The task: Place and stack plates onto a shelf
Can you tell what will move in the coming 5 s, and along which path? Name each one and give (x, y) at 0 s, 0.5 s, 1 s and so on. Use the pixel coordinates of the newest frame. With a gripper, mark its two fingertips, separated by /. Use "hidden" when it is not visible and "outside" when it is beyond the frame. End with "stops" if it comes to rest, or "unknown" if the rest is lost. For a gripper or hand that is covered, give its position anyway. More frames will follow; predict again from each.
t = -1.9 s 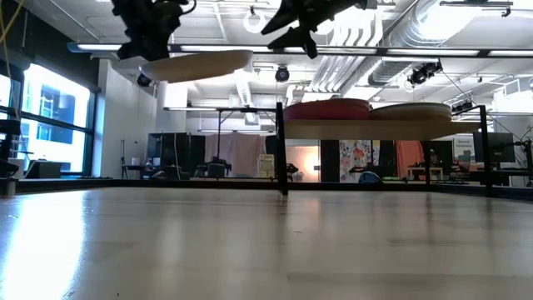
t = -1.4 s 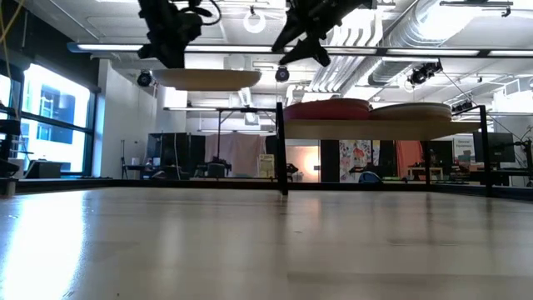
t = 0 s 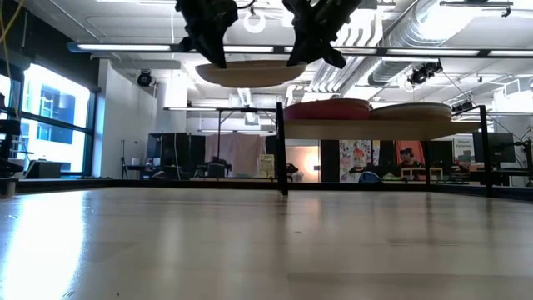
beige plate: (251, 73) (253, 72) (268, 82) (298, 81) (322, 83) (323, 94) (323, 96) (326, 99) (326, 104) stops
robot's left gripper: (222, 70)/(222, 70) (222, 70)/(225, 67) (222, 61)/(227, 57) (225, 50)/(229, 46) (224, 50)/(228, 47) (224, 51)/(228, 47) (223, 57)/(227, 53) (222, 57)/(227, 54) (222, 57)/(226, 54) (205, 55)/(209, 51) (185, 46)/(190, 42)
robot's right gripper: (289, 69)/(290, 70) (290, 70)/(290, 71) (301, 80)/(301, 80) (321, 69)/(321, 69) (351, 89)/(351, 89) (351, 110)/(351, 110) (351, 111)/(351, 111) (349, 111)/(353, 113) (349, 103)/(353, 106) (339, 85)/(342, 88) (352, 54)/(354, 58)

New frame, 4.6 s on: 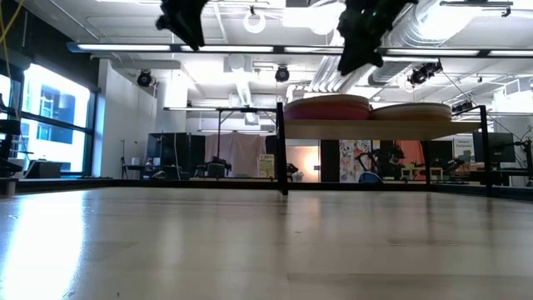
robot's left gripper: (198, 52)/(203, 49) (183, 47)/(188, 43) (168, 62)/(172, 57) (159, 98)/(160, 94) (153, 126)/(153, 124) (147, 139)/(147, 137) (147, 140)/(147, 138) (149, 130)/(149, 128) (147, 86)/(145, 81) (146, 80)/(143, 74) (146, 80)/(143, 75)
robot's right gripper: (339, 75)/(341, 78) (356, 48)/(358, 53) (378, 77)/(378, 83) (387, 106)/(386, 112) (398, 126)/(397, 132) (406, 137)/(404, 143) (417, 155)/(416, 161) (416, 146)/(414, 152) (411, 93)/(408, 101) (416, 71)/(412, 79) (413, 78)/(410, 86)

